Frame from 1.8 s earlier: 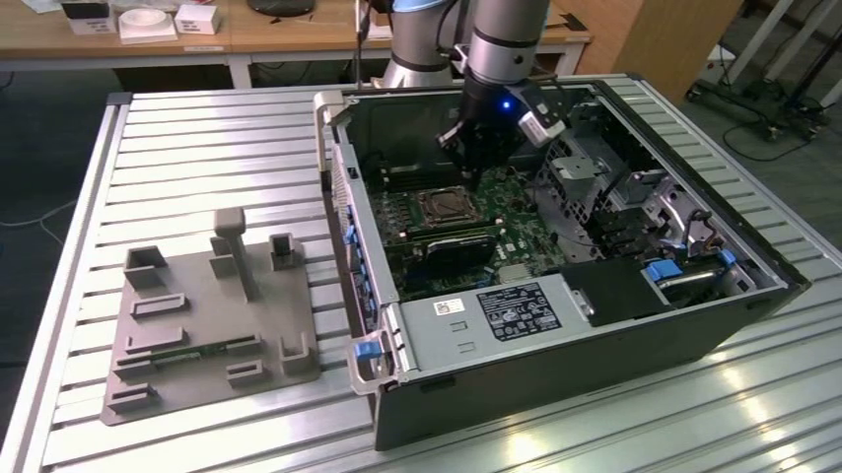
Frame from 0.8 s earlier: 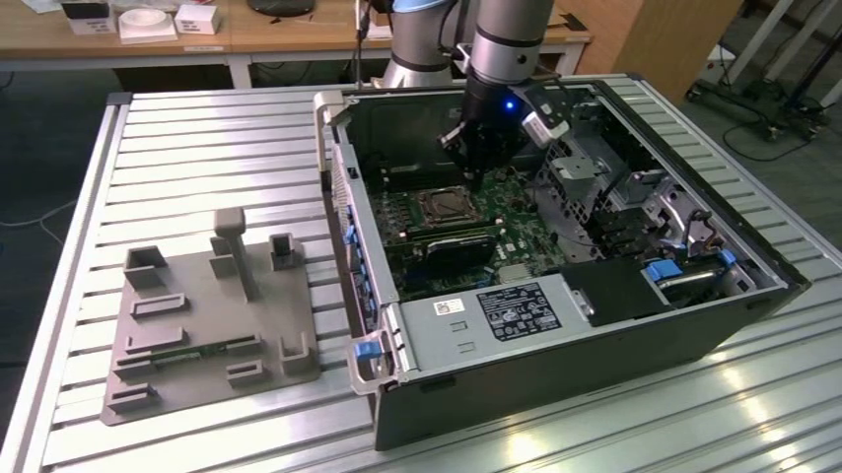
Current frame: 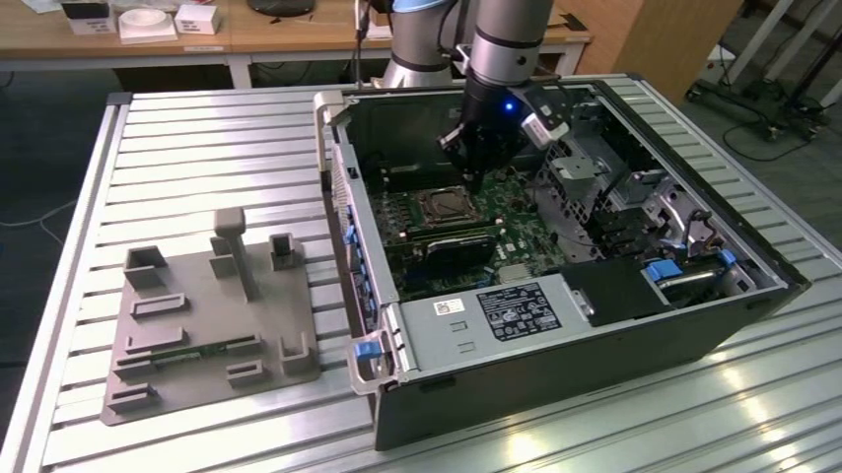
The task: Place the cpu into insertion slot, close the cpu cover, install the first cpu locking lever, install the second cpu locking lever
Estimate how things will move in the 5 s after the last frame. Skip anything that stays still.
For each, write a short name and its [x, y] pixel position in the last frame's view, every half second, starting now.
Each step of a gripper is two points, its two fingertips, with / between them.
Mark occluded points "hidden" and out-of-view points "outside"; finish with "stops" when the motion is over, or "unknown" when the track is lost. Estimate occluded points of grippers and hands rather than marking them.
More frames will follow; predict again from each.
gripper: [472, 193]/[472, 193] [470, 194]/[470, 194] [470, 196]/[470, 196] [469, 200]/[468, 200] [465, 202]/[465, 202] [461, 204]/[461, 204] [459, 206]/[459, 206] [453, 207]/[453, 207] [448, 208]/[448, 208] stops

